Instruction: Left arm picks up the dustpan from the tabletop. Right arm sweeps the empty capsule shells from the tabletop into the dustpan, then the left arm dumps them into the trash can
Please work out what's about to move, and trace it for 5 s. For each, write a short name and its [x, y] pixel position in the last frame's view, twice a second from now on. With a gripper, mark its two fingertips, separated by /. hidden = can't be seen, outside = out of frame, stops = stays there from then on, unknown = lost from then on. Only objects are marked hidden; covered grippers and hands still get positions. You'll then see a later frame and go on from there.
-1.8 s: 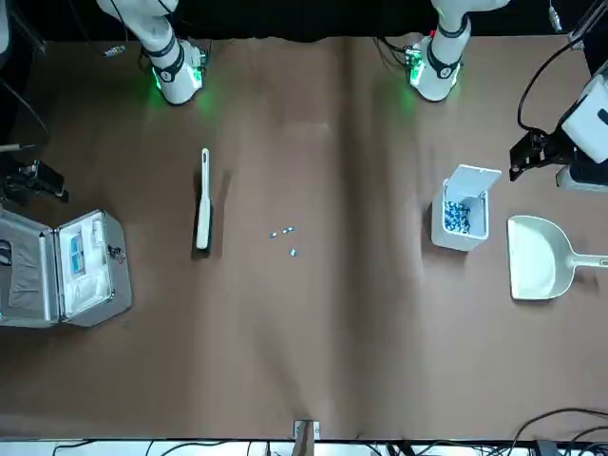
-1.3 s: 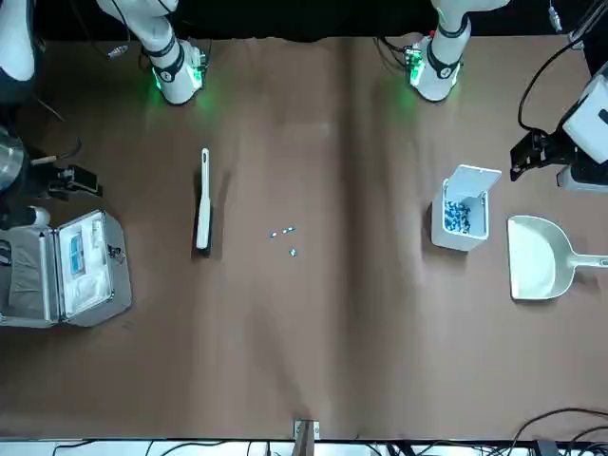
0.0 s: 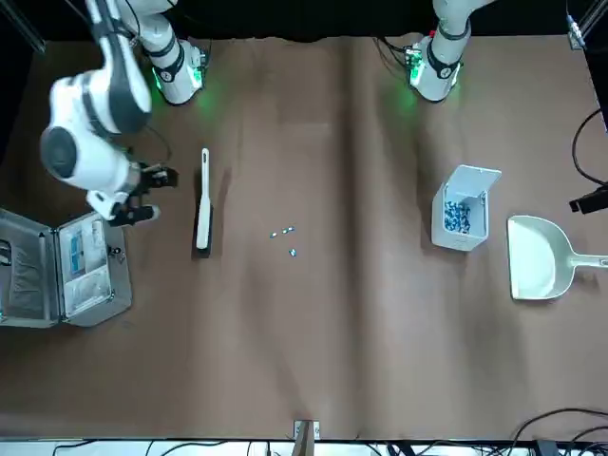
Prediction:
left gripper: [178, 174]/[177, 184] [197, 170]/[195, 182] [211, 163]/[204, 174] [218, 164]/[204, 172] [219, 167]/[202, 173] [219, 170]/[201, 175] [217, 170]/[202, 175] stops
right gripper: [570, 203]/[582, 212] [582, 226]/[601, 238] [598, 252]/[606, 266] [594, 242]/[599, 279] [590, 243]/[595, 279] [586, 244]/[592, 279] [585, 244]/[589, 277] [585, 248]/[589, 273] [589, 250]/[591, 269] stops

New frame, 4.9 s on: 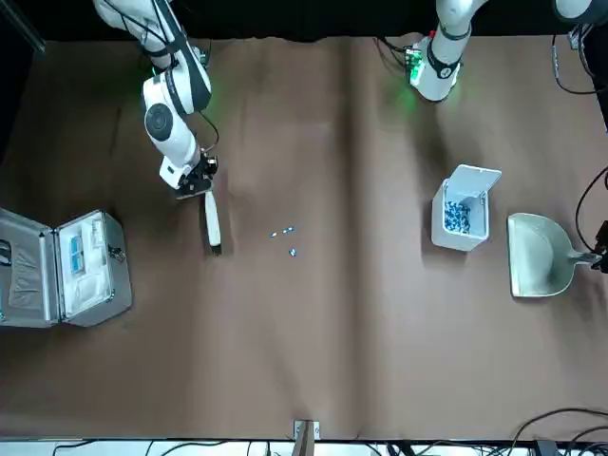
white hand brush: [210, 203] [209, 206] [205, 211] [202, 220] [211, 223] [225, 220] [241, 214] [254, 213] [263, 215] [272, 217] [281, 220]
pale green dustpan: [544, 256] [560, 251] [561, 235] [539, 226] [486, 230] [425, 241] [378, 246] [355, 246] [345, 245] [335, 244] [330, 244]
left gripper: [213, 172]/[203, 175] [213, 173]/[202, 176] [209, 178]/[199, 181] [209, 184]/[198, 187] [219, 187]/[209, 190] [233, 188]/[223, 189] [251, 186]/[240, 186] [265, 186]/[254, 185] [274, 188]/[263, 187] [283, 190]/[272, 189] [293, 194]/[282, 193]
right gripper: [593, 252]/[593, 267] outside outside [586, 227]/[584, 247] [545, 230]/[544, 248] [479, 235]/[479, 251] [422, 237]/[422, 253] [392, 237]/[392, 252] [380, 236]/[380, 251] [367, 236]/[367, 250] [361, 236]/[361, 250]

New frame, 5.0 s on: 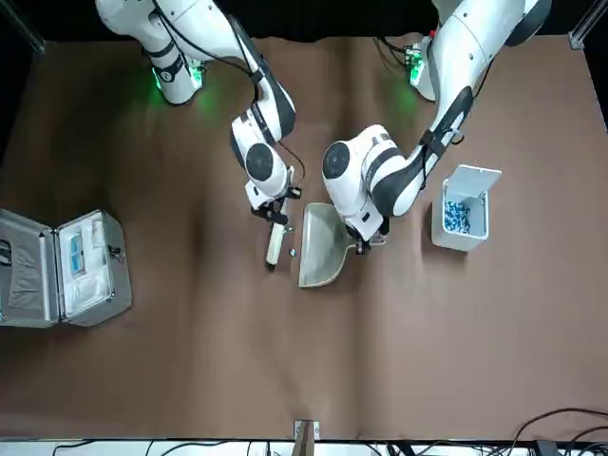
white hand brush: [281, 220] [289, 219] [297, 218] [306, 211] [312, 207] [312, 206] [309, 205] [304, 211] [268, 228] [203, 250] [178, 229]
pale green dustpan: [330, 244] [325, 242] [323, 243] [323, 243] [322, 244] [321, 250] [320, 257] [321, 263] [333, 275] [370, 276] [405, 269]
blue capsule shell: hidden hidden hidden hidden hidden hidden hidden hidden [341, 259] [380, 261] [412, 254]
blue capsule shell: [285, 231] hidden hidden hidden hidden hidden [313, 229] [312, 231] [321, 238] [358, 235] [397, 231]
blue capsule shell: [291, 229] hidden hidden hidden [321, 218] [319, 222] [315, 231] [314, 233] [325, 241] [361, 239] [402, 237]
blue capsule shell: [293, 253] [293, 253] hidden [309, 256] [311, 257] [312, 261] [310, 266] [314, 266] [338, 301] [381, 298] [414, 293]
left gripper: [293, 194]/[282, 193] [302, 192]/[291, 191] [309, 190]/[298, 189] [314, 184]/[304, 183] [319, 179]/[309, 178] [320, 177]/[309, 177] [319, 177]/[307, 177] [315, 180]/[303, 180] [282, 195]/[271, 195] [216, 219]/[206, 219] [187, 203]/[177, 203]
right gripper: [361, 236]/[361, 250] [356, 234]/[356, 248] [356, 236]/[356, 250] [356, 236]/[356, 250] [355, 237]/[355, 252] [356, 243]/[356, 257] [358, 250]/[358, 264] [362, 256]/[362, 271] [380, 271]/[379, 288] [424, 274]/[422, 291] [460, 271]/[455, 288]

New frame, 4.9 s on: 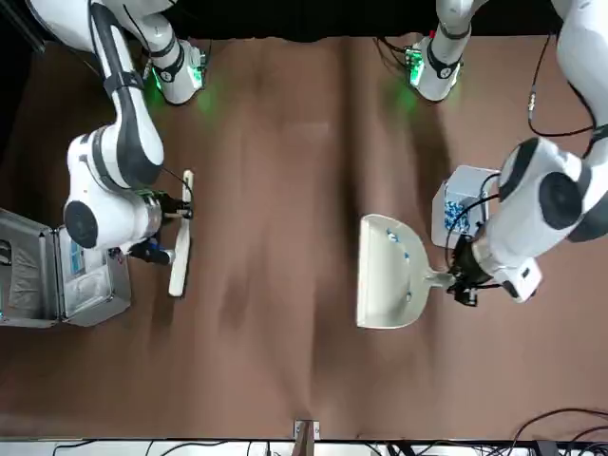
white hand brush: [182, 236] [167, 213] [162, 214] [181, 212] [200, 210] [211, 209] stops
pale green dustpan: [399, 273] [420, 258] [432, 241] [453, 237] [473, 233] [488, 231] [499, 232] [509, 231] [517, 237] stops
blue capsule shell: [407, 256] [426, 245] [440, 231] [461, 230] [483, 229] [494, 228] [499, 227] [507, 228] [520, 239] [526, 236] [513, 223]
blue capsule shell: [390, 234] [415, 223] [432, 211] [454, 210] [475, 210] [485, 209] [489, 208] [498, 210] [509, 221] [516, 218] [500, 213]
blue capsule shell: [395, 238] [420, 231] [436, 219] [457, 219] [479, 219] [490, 219] [494, 218] [502, 218] [514, 230] [521, 226] [506, 217]
blue capsule shell: [409, 296] [427, 285] [439, 272] [460, 268] [481, 265] [495, 262] [504, 260] [513, 260] [524, 262] [529, 250] [522, 244]
left gripper: [192, 209]/[181, 209] [174, 187]/[164, 187] [168, 188]/[158, 188] [188, 185]/[177, 186] [207, 183]/[197, 183] [217, 181]/[208, 182] [220, 181]/[211, 182] stops
right gripper: [453, 273]/[449, 290] [477, 265]/[471, 283] [491, 256]/[485, 273] [515, 252]/[507, 270] [538, 249]/[530, 268] [551, 245]/[542, 264] [557, 241]/[550, 260] [566, 243]/[559, 261] [580, 248]/[573, 267] [586, 243]/[581, 261] [589, 234]/[585, 250]

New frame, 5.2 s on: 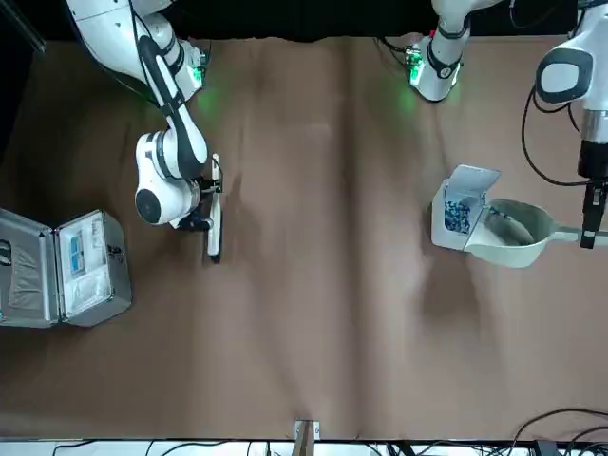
pale green dustpan: [519, 233] [510, 225] [504, 221] [508, 220] [518, 213] [535, 204] [555, 221] [555, 264] [550, 275] [544, 273] [539, 275]
left gripper: [221, 186]/[212, 187] [225, 186]/[214, 192] [211, 196]/[208, 204] [172, 212]/[171, 219] [129, 215]/[127, 223] [89, 205]/[86, 214] [75, 178]/[71, 186] [77, 165]/[73, 174] stops
right gripper: [590, 230]/[587, 246] [572, 210]/[571, 225] [563, 204]/[563, 219] [568, 210]/[567, 226] [584, 217]/[581, 233] [600, 221]/[595, 238] outside outside [605, 273]/[604, 289] [596, 269]/[594, 285] [591, 272]/[589, 288]

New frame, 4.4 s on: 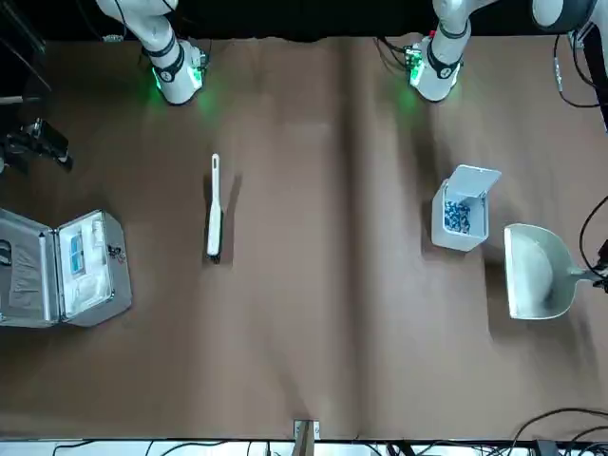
pale green dustpan: [544, 273] [540, 275] [536, 277] [533, 278] [531, 275] stops
right gripper: [597, 269]/[595, 285] [592, 272]/[590, 287] [587, 274]/[585, 290] [583, 276]/[581, 291] [580, 272]/[579, 288] [577, 268]/[579, 288] [588, 261]/[590, 275] [602, 253]/[605, 260] [567, 245]/[572, 252] [538, 232]/[542, 240] [514, 216]/[518, 225]

